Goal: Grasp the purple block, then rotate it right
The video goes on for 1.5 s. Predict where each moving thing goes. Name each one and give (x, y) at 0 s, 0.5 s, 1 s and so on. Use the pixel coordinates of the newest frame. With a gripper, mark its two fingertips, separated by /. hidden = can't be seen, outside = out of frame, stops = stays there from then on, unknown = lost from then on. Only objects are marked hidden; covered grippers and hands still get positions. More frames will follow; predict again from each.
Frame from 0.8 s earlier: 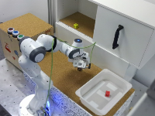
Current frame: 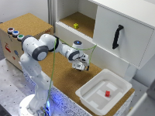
gripper: (83, 67)/(76, 66) (82, 66)/(79, 65) (81, 66)/(79, 64) (76, 65)/(76, 62)

